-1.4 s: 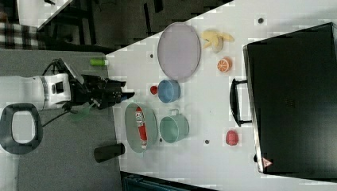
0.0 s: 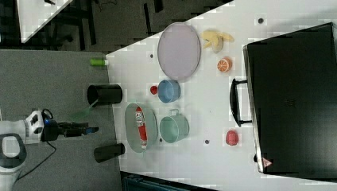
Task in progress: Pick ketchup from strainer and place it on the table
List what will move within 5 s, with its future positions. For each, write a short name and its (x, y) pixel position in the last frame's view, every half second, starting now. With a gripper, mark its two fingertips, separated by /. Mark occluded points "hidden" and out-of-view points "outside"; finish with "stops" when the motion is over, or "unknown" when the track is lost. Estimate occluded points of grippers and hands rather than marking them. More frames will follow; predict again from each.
red ketchup bottle: (141, 126) (141, 126) (141, 126) (141, 126) (141, 126) (140, 128) (126, 126) (105, 118) (132, 98) (155, 97) (175, 105)
black robot gripper: (88, 125)/(98, 129) (103, 130)/(113, 131) (127, 133)/(136, 131) (133, 128)/(142, 126) (137, 124)/(145, 122) (139, 124)/(144, 122) (127, 123)/(132, 123) (106, 114)/(111, 115) (134, 93)/(140, 94) (157, 92)/(163, 93) (177, 101)/(183, 102)

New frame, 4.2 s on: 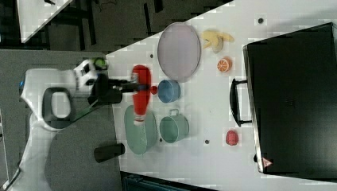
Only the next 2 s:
red ketchup bottle: (141, 91) (161, 100) (181, 108) (196, 112) (203, 110)
black robot gripper: (143, 86)/(149, 88) (164, 95)/(169, 96) (184, 104)/(189, 105) (195, 107)/(201, 108) (193, 104)/(202, 104)

